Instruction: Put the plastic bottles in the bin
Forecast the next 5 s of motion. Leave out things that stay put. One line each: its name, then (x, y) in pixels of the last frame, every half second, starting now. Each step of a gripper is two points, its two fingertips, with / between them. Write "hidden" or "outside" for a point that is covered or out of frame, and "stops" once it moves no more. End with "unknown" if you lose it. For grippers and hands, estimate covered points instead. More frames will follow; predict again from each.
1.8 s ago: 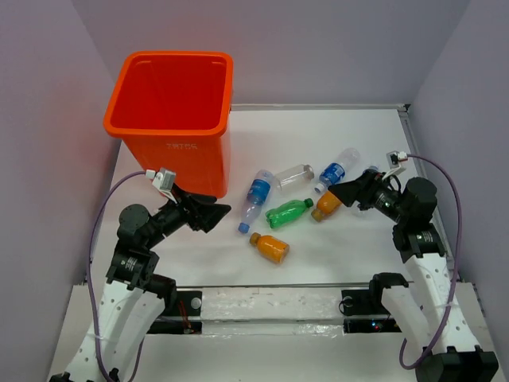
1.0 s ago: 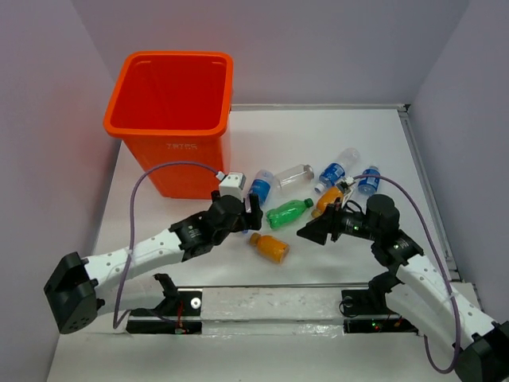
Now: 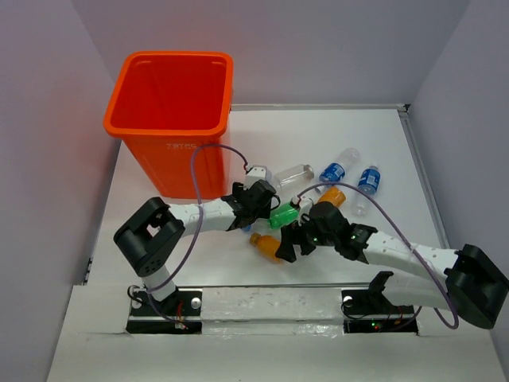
water bottle with blue cap: (255, 201) (250, 201) (261, 169) (210, 88) hidden hidden hidden hidden hidden hidden hidden
orange juice bottle: (270, 247) (271, 246) (275, 240) (272, 225) (251, 165) (192, 87) hidden hidden hidden hidden hidden
green soda bottle: (288, 213) (288, 213) (288, 213) (288, 213) (288, 213) (288, 213) (288, 213) (288, 213) (288, 213) (287, 213) (283, 203)
robot's left gripper: (243, 203)/(263, 206) (239, 208)/(253, 209) (245, 190)/(259, 192) (201, 92)/(218, 90) (164, 112)/(193, 103) (170, 168)/(195, 168) (209, 181)/(230, 189) (266, 201)/(291, 214) (282, 200)/(303, 215) (281, 205)/(294, 215) (275, 198)/(290, 208)
robot's right gripper: (275, 255)/(291, 243) (271, 254)/(283, 245) (277, 248)/(287, 239) (278, 246)/(289, 237) (260, 182)/(274, 170) (191, 102)/(213, 88) (245, 117)/(274, 103) (316, 188)/(339, 189) (322, 206)/(344, 211) (320, 208)/(344, 215) (316, 201)/(337, 211)

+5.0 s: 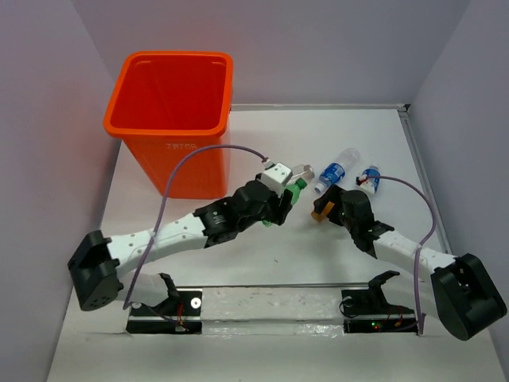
green soda bottle: (282, 202) (249, 142) (215, 135) hidden hidden hidden hidden hidden hidden hidden hidden
orange juice bottle: (328, 205) (329, 203) (335, 196) (304, 137) (219, 109) hidden hidden hidden hidden hidden hidden
clear bottle with silver cap: (293, 177) (293, 177) (293, 177) (293, 177) (293, 177) (293, 177) hidden hidden hidden (258, 112) (183, 91)
blue-label bottle with white cap: (367, 189) (367, 189) (367, 189) (367, 189) (367, 189) (367, 189) (367, 189) (367, 189) (367, 190) (374, 178) (363, 140)
robot's left gripper: (274, 195)/(290, 205) (220, 118)/(242, 122) (156, 70)/(190, 61) (172, 112)/(203, 112) (205, 179)/(227, 188) (259, 194)/(282, 207) (296, 172)/(318, 188) (282, 163)/(301, 179) (282, 175)/(297, 187) (274, 101)/(300, 113) (155, 82)/(190, 76)
robot's right gripper: (316, 201)/(337, 211) (320, 201)/(336, 210) (327, 195)/(340, 202) (315, 140)/(330, 142) (203, 70)/(220, 59) (253, 96)/(274, 89) (374, 156)/(394, 172) (372, 170)/(390, 187) (363, 181)/(380, 197) (371, 176)/(382, 186) (362, 141)/(372, 147)

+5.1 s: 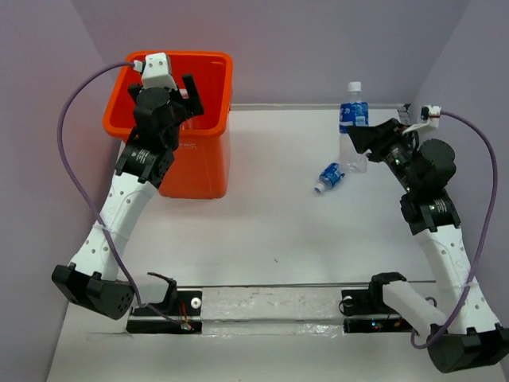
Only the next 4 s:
blue-label bottle with white cap: (354, 130) (231, 60) (179, 128) hidden hidden hidden hidden hidden hidden
blue-label bottle with white cap: (337, 169) (337, 169) (337, 169) (337, 169) (337, 169) (327, 125) (268, 51) (182, 110) (186, 118)
robot's left gripper: (159, 96)/(193, 90) (149, 131)/(182, 129) (186, 199)/(210, 207) (192, 211)/(214, 219) (196, 213)/(218, 221) stops
robot's right gripper: (349, 127)/(360, 130) (230, 59)/(244, 55) (190, 85)/(214, 78) (329, 130)/(355, 139) (335, 162)/(355, 172) (329, 119)/(343, 124) (249, 16)/(265, 8) (174, 77)/(197, 62) (274, 83)/(306, 63)

